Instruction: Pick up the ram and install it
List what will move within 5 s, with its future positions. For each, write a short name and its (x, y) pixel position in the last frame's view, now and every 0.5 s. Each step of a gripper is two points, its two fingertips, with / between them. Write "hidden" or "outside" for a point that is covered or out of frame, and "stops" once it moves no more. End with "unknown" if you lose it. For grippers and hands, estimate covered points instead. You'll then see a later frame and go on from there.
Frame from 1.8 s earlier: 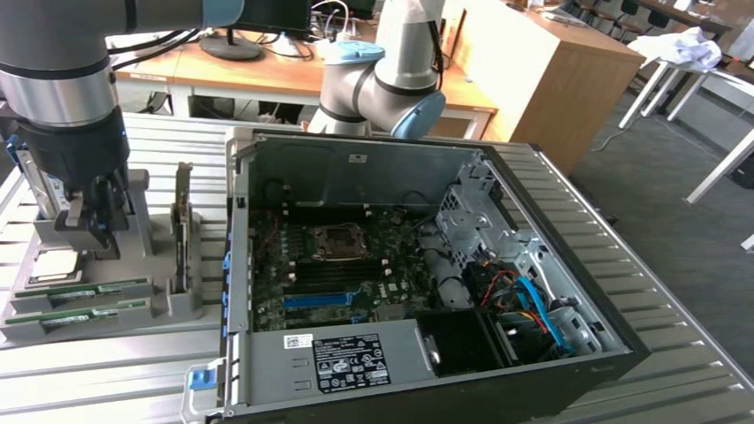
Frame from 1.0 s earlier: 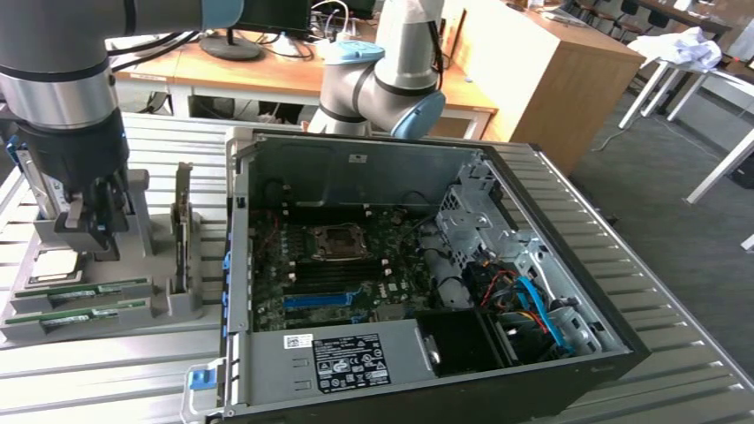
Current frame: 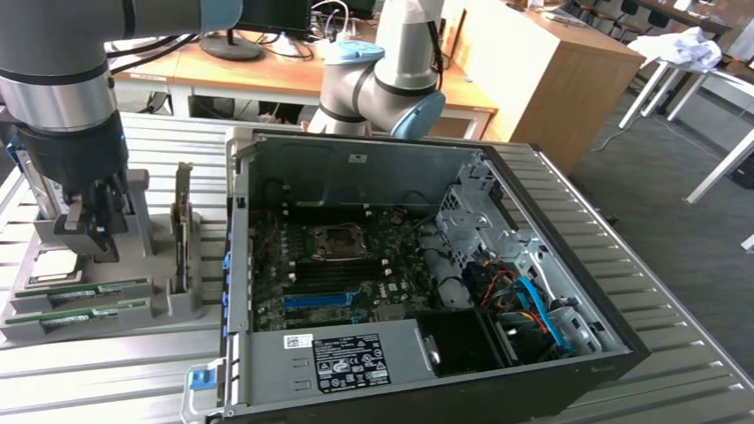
gripper: (117, 236)/(108, 262) (117, 236)/(108, 263) (116, 237)/(107, 263) (112, 239)/(103, 265) (108, 240)/(99, 266) (103, 242)/(94, 268) (99, 243)/(88, 270) (97, 244)/(87, 271) (96, 247)/(86, 274) (94, 251)/(84, 279) (93, 254)/(83, 282)

